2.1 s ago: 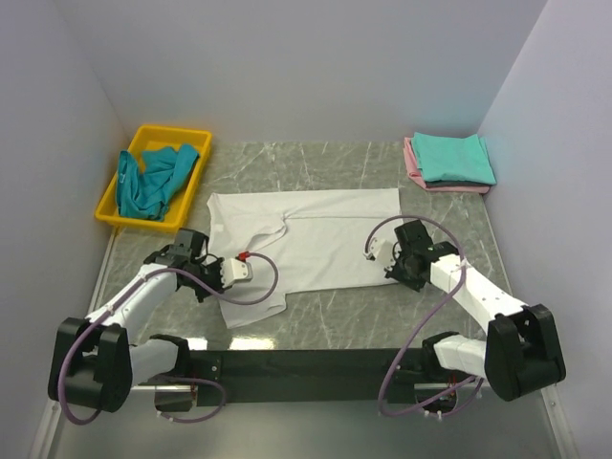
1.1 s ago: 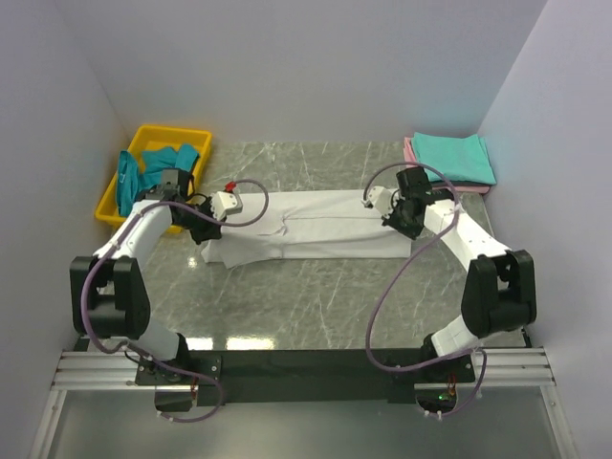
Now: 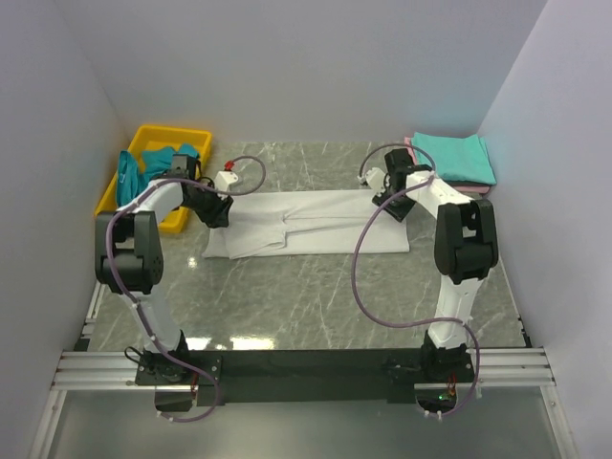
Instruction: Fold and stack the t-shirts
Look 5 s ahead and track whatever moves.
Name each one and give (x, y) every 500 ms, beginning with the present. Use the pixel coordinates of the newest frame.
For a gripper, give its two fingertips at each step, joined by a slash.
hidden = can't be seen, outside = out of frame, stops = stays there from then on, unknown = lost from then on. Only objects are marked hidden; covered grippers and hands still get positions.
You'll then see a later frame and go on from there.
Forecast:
white t-shirt: (306, 224) (306, 224) (306, 224) (306, 224) (306, 224) (306, 224) (306, 224) (306, 226) (307, 238) (307, 247) (307, 247)
robot's left gripper: (223, 216)/(229, 224) (228, 239)/(235, 253) (232, 248)/(236, 260) (234, 246)/(237, 255) (235, 223)/(235, 223) (240, 192)/(244, 197) (234, 185)/(241, 190) (267, 206)/(273, 207) (259, 208)/(266, 210) (239, 212)/(245, 213) (242, 212)/(245, 213)
robot's right gripper: (399, 220)/(404, 213) (390, 219)/(394, 216) (389, 225)/(392, 222) (389, 225)/(393, 223) (390, 225)/(393, 222) (390, 225)/(393, 222) (378, 213)/(381, 211) (369, 219)/(371, 218) (366, 256)/(368, 255) (369, 237)/(370, 236) (369, 264)/(370, 264)

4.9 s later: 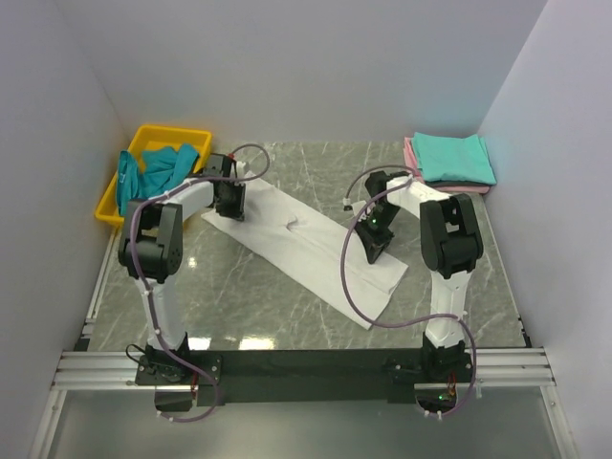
white t-shirt: (308, 249) (301, 236) (301, 236) (296, 247) (292, 233) stops
robot's left gripper: (240, 218)/(243, 218) (262, 177)/(269, 179) (265, 168)/(271, 169) (265, 199)/(271, 199) (278, 182)/(284, 182) (265, 169)/(273, 171) (255, 229)/(261, 231) (249, 234)/(257, 239) (236, 276)/(238, 292) (245, 293)/(242, 317) (252, 291)/(249, 312)
robot's right gripper: (370, 263)/(371, 263) (337, 280)/(338, 279) (334, 253)/(334, 253) (315, 277)/(315, 277) (334, 250)/(338, 249) (334, 242)/(339, 238) (315, 243)/(317, 242) (321, 247)/(326, 244) (340, 287)/(343, 272) (339, 322)/(336, 303) (331, 321)/(327, 309)

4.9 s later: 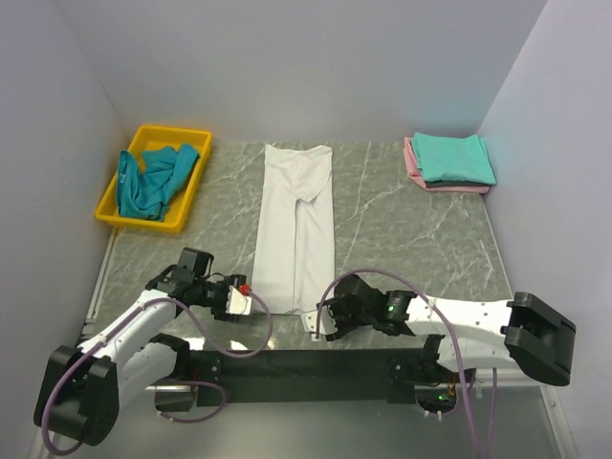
white t-shirt: (295, 232) (295, 232) (295, 234) (295, 232) (295, 217) (295, 209) (294, 206) (294, 206) (294, 207) (296, 213) (300, 236)
robot's left gripper: (251, 291)/(248, 312) (259, 306)/(255, 316) (259, 311)/(259, 311) (262, 300)/(262, 300) (264, 248)/(264, 248) (266, 218)/(266, 218) (266, 208)/(266, 209) (250, 185)/(253, 198) (260, 227)/(262, 239) (273, 250)/(273, 259) (279, 286)/(277, 297)
robot's right gripper: (331, 322)/(327, 307) (327, 313)/(327, 312) (328, 313)/(328, 313) (330, 300)/(330, 300) (331, 250)/(331, 250) (327, 219)/(327, 219) (325, 215)/(325, 215) (325, 193)/(327, 187) (306, 219)/(309, 216) (308, 244)/(310, 243) (319, 273)/(323, 271)

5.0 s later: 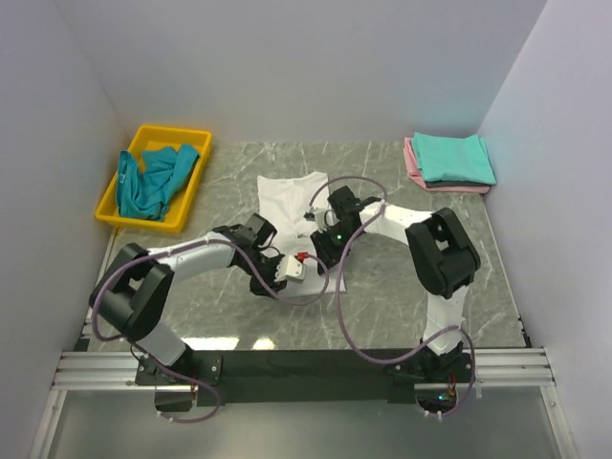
white t-shirt: (300, 236) (300, 240) (300, 240) (300, 240) (300, 241) (301, 250) (300, 259) (300, 260) (300, 254) (298, 246) (299, 249)
robot's left gripper: (279, 286)/(277, 297) (262, 277)/(262, 295) (267, 290)/(266, 306) (271, 296)/(270, 305) (270, 298)/(270, 301) (267, 304)/(267, 304) (262, 306)/(262, 306) (261, 296)/(261, 296) (256, 236)/(256, 236) (265, 215)/(265, 215) (266, 222)/(266, 222)
robot's right gripper: (319, 273)/(323, 271) (342, 283)/(348, 269) (341, 298)/(342, 284) (342, 295)/(342, 288) (341, 296)/(340, 290) (346, 301)/(346, 301) (350, 293)/(350, 293) (350, 281)/(350, 281) (340, 230)/(340, 230) (329, 218)/(329, 218) (328, 222)/(328, 222)

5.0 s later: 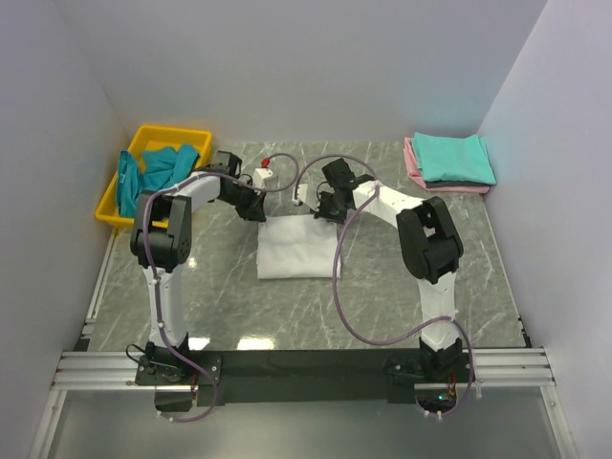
white t-shirt: (298, 248) (304, 262) (304, 262) (304, 260) (300, 247) (302, 247) (298, 244) (296, 242) stops
robot's left gripper: (266, 221)/(266, 221) (265, 231)/(266, 233) (259, 211)/(262, 212) (282, 237)/(284, 235) (273, 219)/(276, 217) (291, 265)/(294, 262) (280, 259)/(282, 257) (282, 272)/(285, 269) (280, 241)/(282, 239) (275, 222)/(277, 218) (261, 199)/(266, 200)
robot's right gripper: (328, 221)/(328, 221) (332, 231)/(332, 229) (327, 199)/(331, 196) (313, 240)/(316, 241) (321, 212)/(325, 213) (302, 265)/(306, 267) (310, 258)/(314, 260) (310, 274)/(313, 275) (303, 228)/(305, 229) (312, 215)/(314, 217) (331, 195)/(340, 202)

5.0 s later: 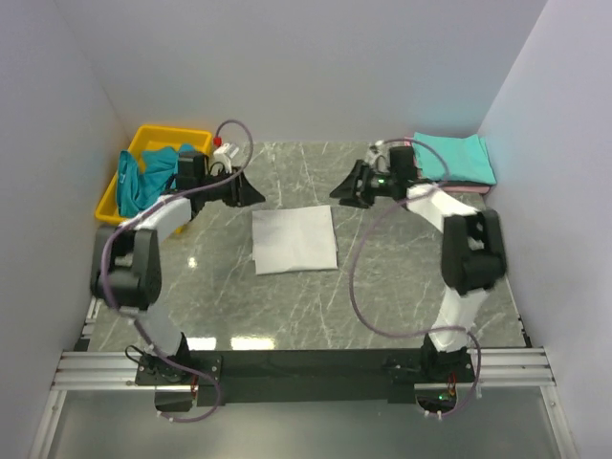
white t-shirt: (294, 240) (294, 240) (294, 240) (294, 238) (294, 237) (294, 237) (313, 223) (370, 186) (394, 156) (410, 155) (418, 136)
robot's left gripper: (261, 198)/(266, 200) (311, 252)/(314, 266) (324, 264)/(325, 276) (327, 260)/(327, 260) (332, 249)/(332, 249) (334, 248)/(334, 248) (326, 238)/(328, 246) (282, 209)/(300, 231) (270, 219)/(291, 240) stops
robot's right gripper: (331, 195)/(340, 202) (357, 224)/(368, 237) (356, 233)/(365, 248) (345, 232)/(354, 247) (328, 228)/(335, 245) (318, 224)/(323, 235) (321, 215)/(321, 215) (379, 168)/(379, 168) (402, 133)/(402, 133) (418, 134)/(418, 134) (427, 112)/(427, 112)

